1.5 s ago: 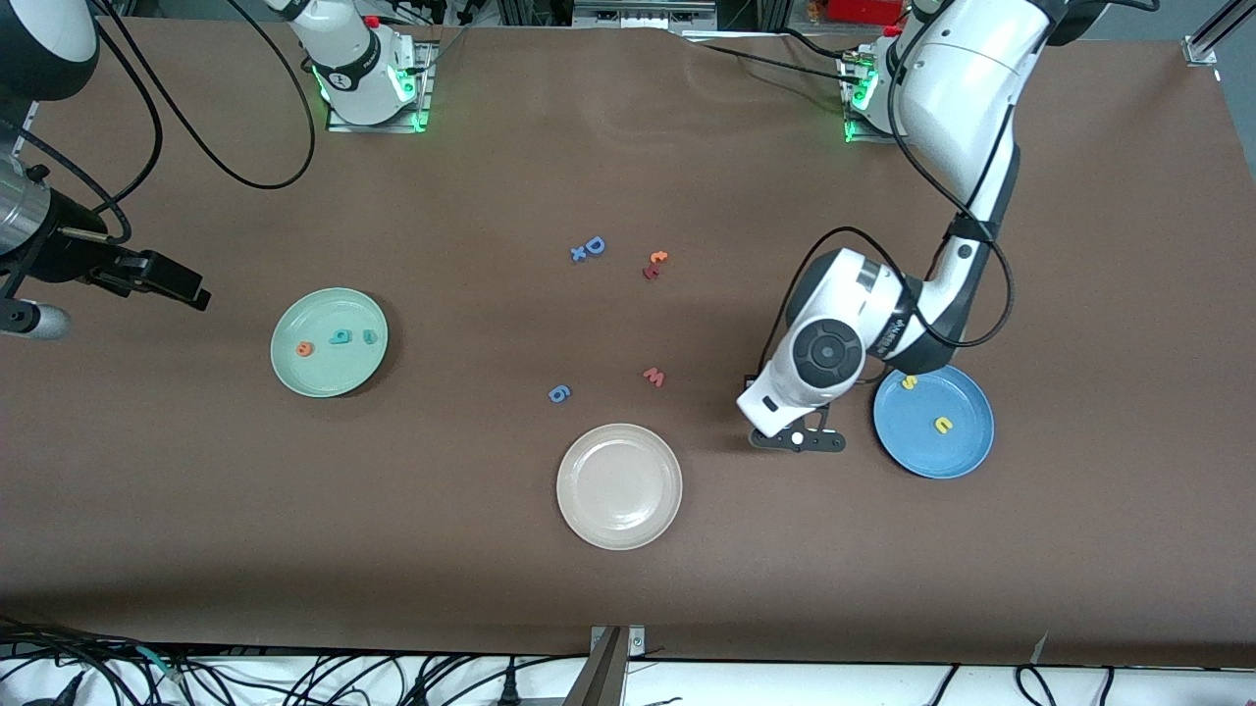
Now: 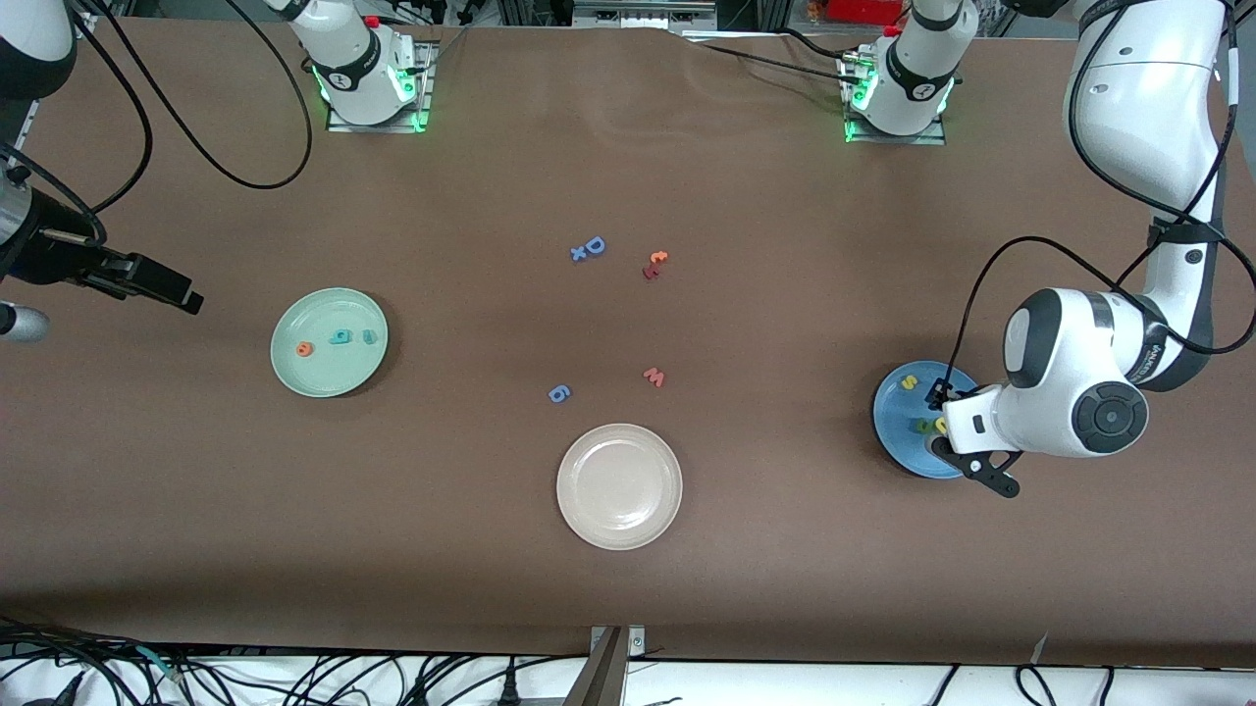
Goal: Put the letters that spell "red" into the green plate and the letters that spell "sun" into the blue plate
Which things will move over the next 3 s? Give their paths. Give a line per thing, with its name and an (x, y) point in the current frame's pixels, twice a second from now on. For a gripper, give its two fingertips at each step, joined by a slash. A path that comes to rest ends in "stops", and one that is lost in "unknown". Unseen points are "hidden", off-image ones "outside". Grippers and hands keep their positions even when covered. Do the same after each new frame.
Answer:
robot's left gripper: (934, 403)/(959, 418) (933, 402)/(984, 432) (937, 379)/(998, 397) (964, 307)/(1034, 318) (1038, 203)/(1119, 207) (1103, 173)/(1189, 169) (1040, 221)/(1119, 223)

